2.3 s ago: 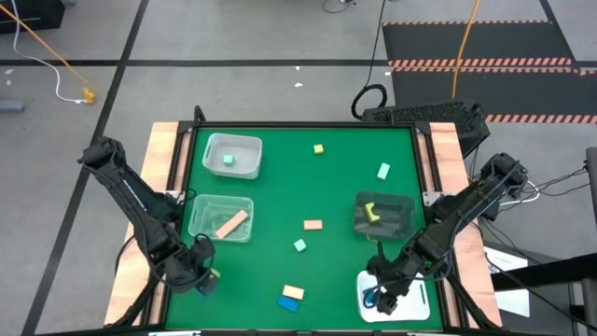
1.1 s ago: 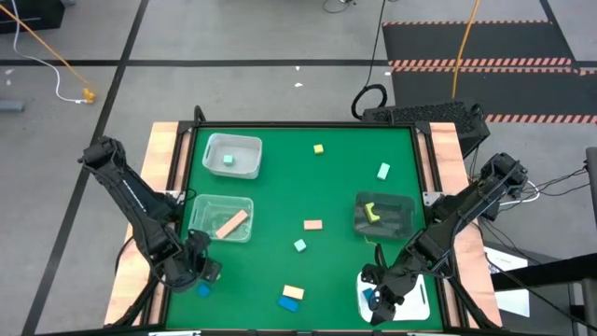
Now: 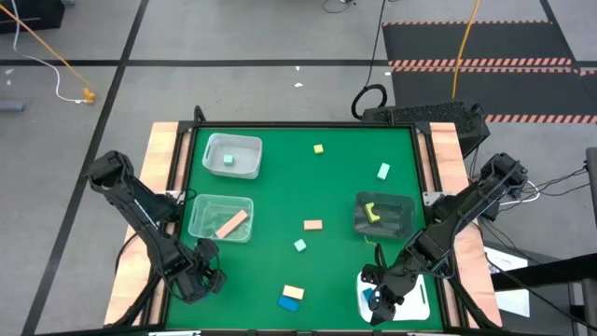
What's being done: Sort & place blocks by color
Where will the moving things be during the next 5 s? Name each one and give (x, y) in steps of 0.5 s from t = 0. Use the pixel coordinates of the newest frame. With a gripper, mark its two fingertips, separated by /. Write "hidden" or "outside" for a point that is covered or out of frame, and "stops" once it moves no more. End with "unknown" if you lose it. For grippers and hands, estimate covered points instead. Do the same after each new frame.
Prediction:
yellow cylinder block: hidden hidden (272, 273) (279, 264) (286, 254) (288, 249) (298, 228) (299, 218) (309, 213) (321, 210) (333, 206)
robot's left gripper: (206, 267)/(220, 278) (222, 272)/(227, 276) (267, 274)/(269, 278) (285, 254)/(287, 258) (286, 251)/(288, 254) (288, 246)/(290, 249) (297, 226)/(298, 227) (300, 214)/(300, 215) (300, 215)/(300, 217) stops
robot's right gripper: (374, 325)/(378, 316) (374, 325)/(378, 316) (374, 325)/(378, 316) (371, 323)/(374, 312) (343, 297)/(344, 283) (329, 272)/(332, 258) (327, 232)/(328, 214) (308, 225)/(309, 205) (295, 221)/(297, 203) (296, 217)/(297, 209) (332, 210)/(333, 204)

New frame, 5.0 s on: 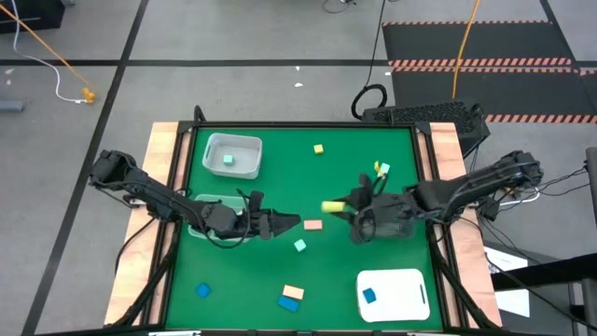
yellow cylinder block: (333, 206) (372, 210) (386, 216) (398, 222) (402, 225) stops
small mint cube: (299, 245) (299, 245) (299, 245) (299, 245) (299, 245) (299, 245) (299, 245) (297, 239) (299, 233) (301, 227) (304, 221)
robot's left gripper: (300, 217)/(301, 221) (294, 225)/(300, 227) (294, 228)/(300, 234) (293, 240)/(297, 250) (288, 252)/(291, 265) (286, 257)/(287, 272) (283, 263)/(285, 276) (285, 256)/(289, 267) (293, 233)/(300, 235) (297, 223)/(304, 223) (299, 221)/(305, 220)
robot's right gripper: (332, 210)/(333, 204) (385, 214)/(387, 209) (385, 221)/(394, 205) (350, 229)/(355, 214) (316, 242)/(316, 225) (298, 251)/(297, 234) (298, 254)/(297, 239) (297, 245)/(297, 239) (294, 225)/(294, 218) (302, 223)/(302, 216) (302, 224)/(302, 217)

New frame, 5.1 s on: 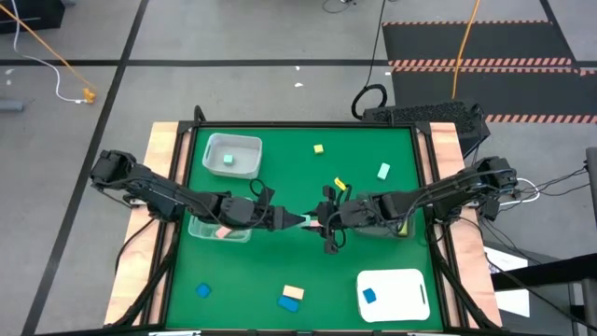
small mint cube: (304, 220) (303, 217) (304, 210) (299, 186) (285, 144) (270, 129) (266, 129) hidden hidden hidden (251, 165)
robot's left gripper: (299, 221)/(305, 220) (301, 220)/(303, 220) (302, 212)/(305, 213) (298, 187)/(302, 188) (281, 144)/(285, 144) (266, 129)/(270, 130) (260, 128)/(265, 132) (227, 149)/(233, 153) (223, 154)/(234, 158) (227, 152)/(238, 155) (243, 130)/(253, 132)
robot's right gripper: (302, 224)/(302, 217) (301, 224)/(301, 216) (313, 231)/(314, 212) (329, 205)/(338, 192) (357, 173)/(373, 170) (374, 154)/(390, 152) (380, 146)/(395, 144) (384, 157)/(399, 158) (380, 168)/(394, 172) (380, 166)/(391, 170) (384, 167)/(389, 168)

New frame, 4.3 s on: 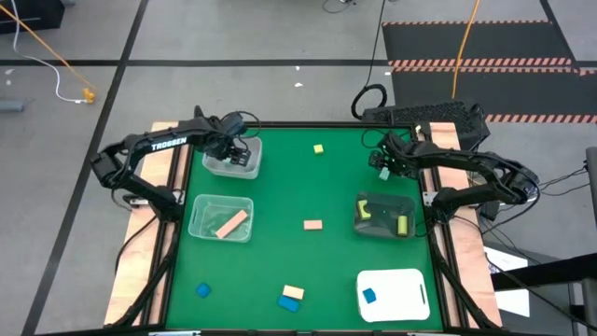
mint rectangular block: (385, 173) (382, 170) (374, 157) (352, 115) (345, 101) (319, 94) (306, 93) (304, 90) (302, 88) hidden hidden
robot's left gripper: (223, 155)/(235, 159) (236, 139)/(246, 141) (262, 123)/(271, 126) (292, 109)/(298, 117) (308, 105)/(312, 120) (309, 101)/(314, 117) (299, 88)/(308, 102) (300, 89)/(303, 93) (294, 90)/(297, 93) (264, 119)/(267, 121) (243, 151)/(246, 153)
robot's right gripper: (377, 165)/(391, 170) (384, 168)/(390, 170) (368, 155)/(372, 156) (352, 110)/(353, 109) (350, 94)/(349, 93) (319, 89)/(319, 86) (307, 93)/(308, 89) (304, 97)/(305, 93) (311, 116)/(315, 107) (322, 140)/(328, 132) (315, 141)/(323, 139)

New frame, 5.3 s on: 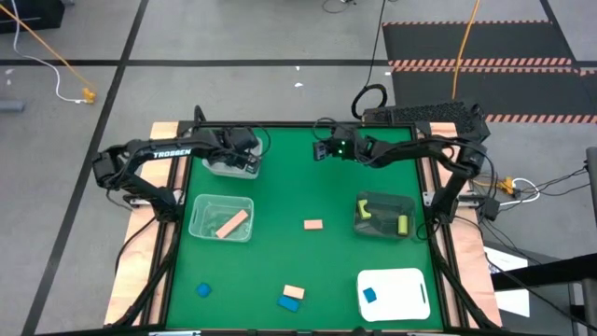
small yellow cube: hidden (318, 148) (318, 148) (317, 148) (313, 144) (311, 139) stops
pink rectangular block: (312, 224) (312, 224) (312, 224) (312, 224) (312, 224) (312, 224) (312, 224) (312, 224) (312, 223) (307, 212) (299, 195)
robot's left gripper: (238, 157)/(242, 159) (245, 156)/(253, 158) (237, 126)/(243, 128) (230, 123)/(237, 125) (231, 123)/(237, 126) (231, 126)/(238, 130) (228, 134)/(234, 140) (225, 140)/(231, 145) (225, 141)/(232, 144) (234, 158)/(240, 162) (253, 163)/(257, 167)
robot's right gripper: (313, 143)/(321, 141) (309, 147)/(321, 143) (312, 148)/(326, 143) (313, 153)/(324, 145) (316, 154)/(316, 154) (306, 147)/(310, 145) (293, 191)/(297, 184) (306, 228)/(304, 217) (309, 232)/(310, 221) (308, 224)/(309, 218) (290, 182)/(293, 176)

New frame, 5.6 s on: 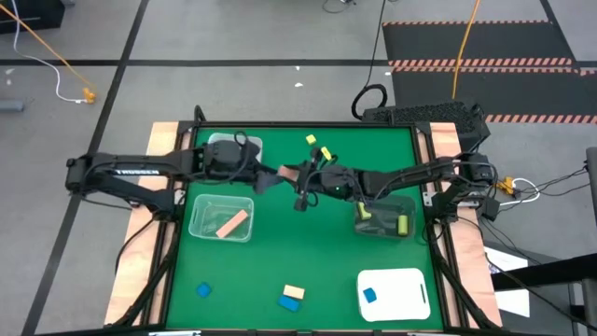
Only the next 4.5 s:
pink rectangular block: (288, 174) (289, 176) (290, 179) (270, 193) (245, 210) hidden hidden (244, 230) stops
robot's left gripper: (277, 171)/(284, 178) (284, 171)/(292, 176) (287, 176)/(288, 177) (287, 174)/(289, 175) (248, 209)/(250, 210) (219, 210)/(222, 212) (217, 209)/(223, 213) (219, 209)/(228, 214) (235, 213)/(242, 220) (240, 237)/(243, 246)
robot's right gripper: (282, 175)/(284, 168) (282, 178)/(284, 171) (282, 181)/(284, 173) (294, 187)/(298, 175) (319, 196)/(324, 187) (312, 210)/(316, 202) (313, 224)/(315, 215) (305, 236)/(307, 226) (289, 265)/(291, 254) (288, 292)/(291, 281)

